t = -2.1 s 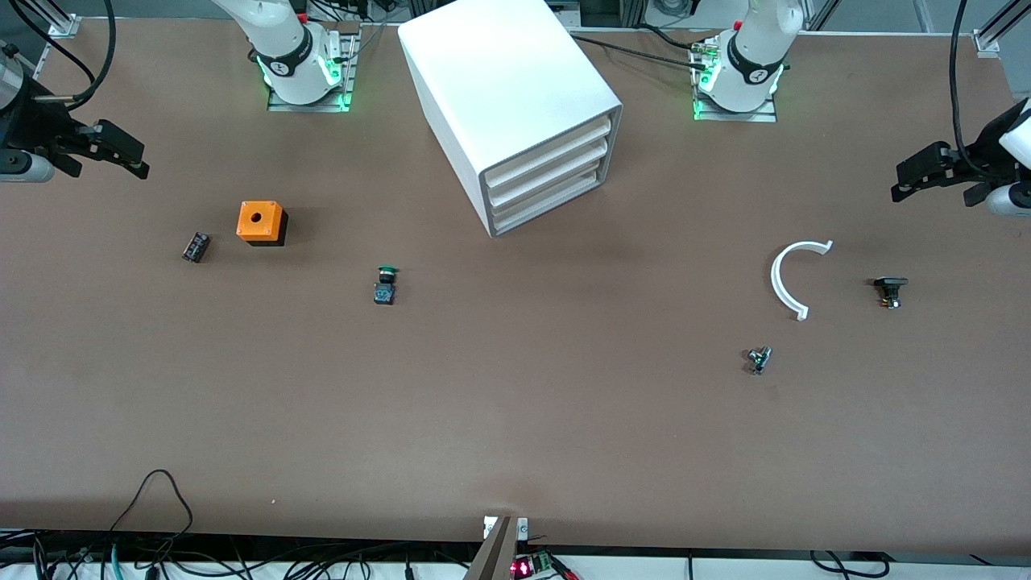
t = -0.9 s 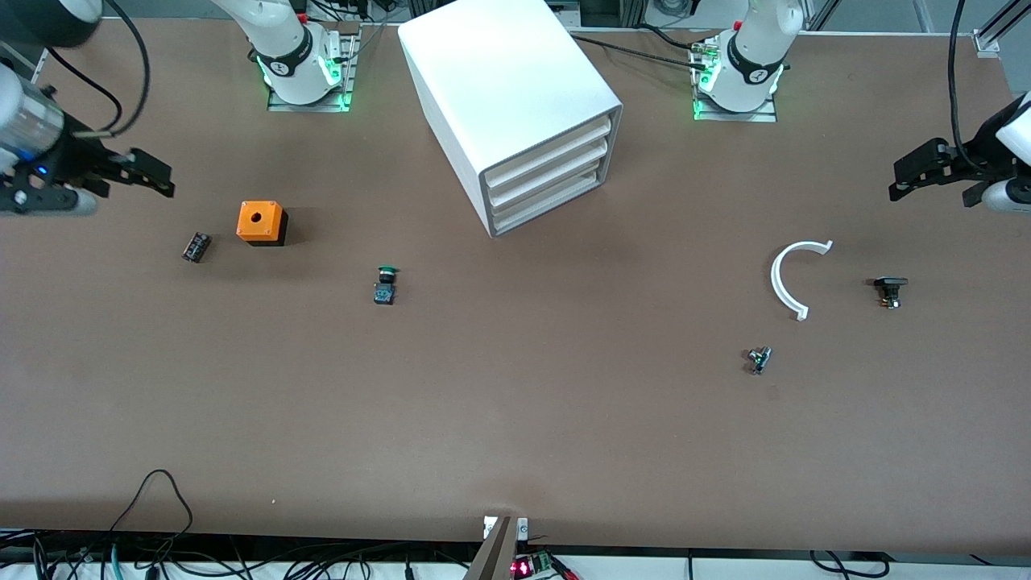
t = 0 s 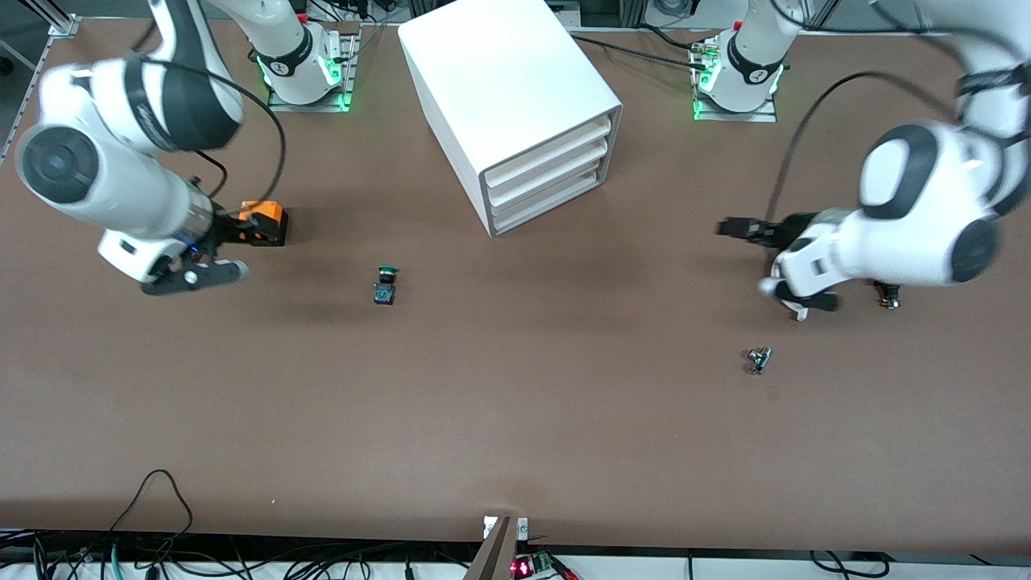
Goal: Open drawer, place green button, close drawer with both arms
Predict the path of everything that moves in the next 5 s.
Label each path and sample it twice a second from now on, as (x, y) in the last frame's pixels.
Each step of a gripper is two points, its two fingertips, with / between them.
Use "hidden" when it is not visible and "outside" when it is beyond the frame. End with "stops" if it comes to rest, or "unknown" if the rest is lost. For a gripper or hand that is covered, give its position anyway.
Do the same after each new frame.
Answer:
green button: (385, 285) (385, 285) (385, 285) (385, 285) (385, 285) (388, 290) (397, 300) (436, 290) (501, 256) (552, 214) (561, 227)
white drawer: (522, 158) (522, 158) (522, 158) (522, 158) (522, 158) (555, 198) (574, 221) stops
robot's left gripper: (715, 228)/(754, 239) (598, 212)/(624, 219) (562, 193)/(584, 201) (552, 182)/(574, 190) (540, 180)/(551, 184) (584, 239)/(589, 240) (617, 276)/(634, 281) (746, 288)/(784, 308) (894, 228)/(962, 239) (894, 232)/(962, 238) (886, 230)/(951, 229)
robot's right gripper: (218, 252)/(272, 243) (302, 279)/(350, 273) (354, 284)/(397, 285) (359, 288)/(401, 290) (371, 289)/(395, 291) (376, 295)/(394, 296) (372, 312)/(393, 309) (422, 308)/(441, 295) (517, 268)/(527, 249) (562, 223)/(559, 203) (568, 237)/(561, 219)

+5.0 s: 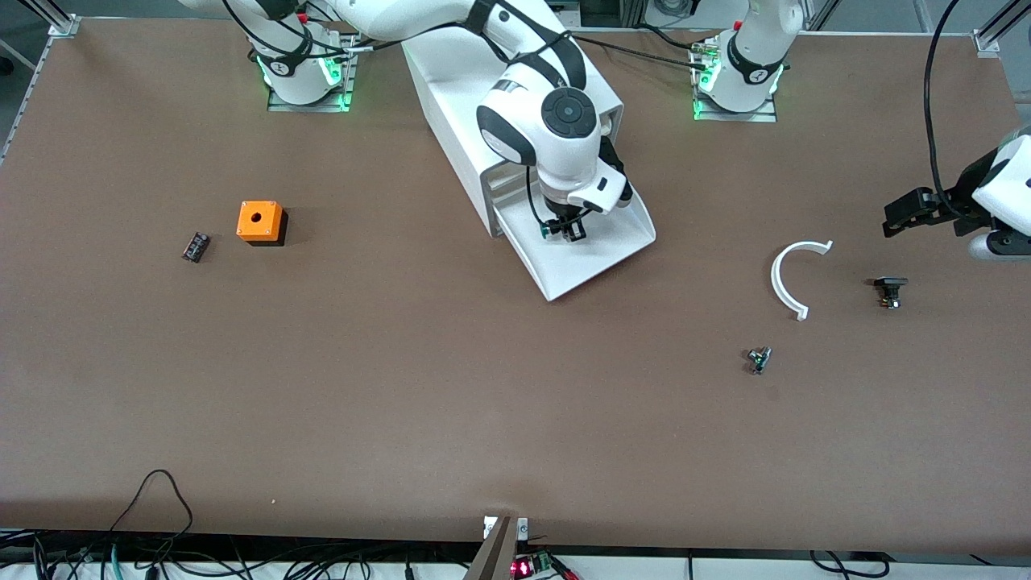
green button: (561, 227) (568, 231) (569, 235) (566, 230) (556, 215) (547, 200) (541, 190) hidden hidden hidden hidden
white drawer: (574, 221) (574, 221) (574, 221) (570, 216) (559, 203) (548, 189) (536, 174) (522, 158) stops
robot's left gripper: (887, 231)/(953, 230) (885, 222)/(949, 217) (834, 244)/(891, 241) (691, 293)/(735, 283) (607, 296)/(644, 281) (584, 267)/(622, 256) (563, 224)/(603, 218) (557, 200)/(597, 197) (593, 245)/(633, 235) (722, 252)/(770, 234) (854, 214)/(910, 199)
robot's right gripper: (567, 236)/(561, 219) (576, 239)/(568, 220) (587, 252)/(575, 212) (513, 297)/(527, 244) (385, 326)/(435, 294) (295, 305)/(353, 299) (174, 288)/(231, 294) (86, 240)/(146, 245) (45, 203)/(110, 208) (53, 182)/(118, 185) (66, 177)/(132, 178)

